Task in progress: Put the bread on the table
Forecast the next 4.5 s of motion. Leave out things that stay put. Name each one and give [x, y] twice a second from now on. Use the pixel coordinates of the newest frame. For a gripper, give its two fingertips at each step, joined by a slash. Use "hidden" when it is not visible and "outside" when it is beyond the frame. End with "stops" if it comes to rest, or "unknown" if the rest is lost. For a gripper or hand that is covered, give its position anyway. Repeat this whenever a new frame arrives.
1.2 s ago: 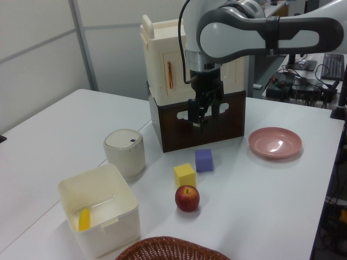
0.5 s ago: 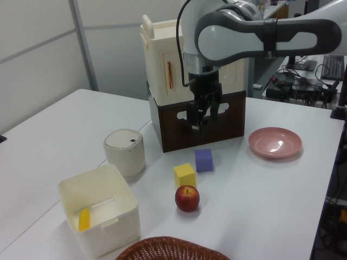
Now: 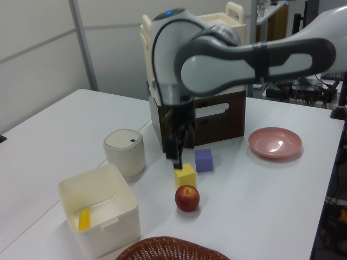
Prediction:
striped bread loaf: hidden hidden hidden hidden hidden hidden [171, 220] [191, 176] [204, 185] [204, 187]
gripper: [190, 148]/[179, 168] [182, 189]/[176, 215] [177, 230]/[173, 259] outside outside outside [168, 210]/[163, 223] [188, 160]/[182, 173] [198, 129]/[187, 145] [218, 107]/[204, 121]

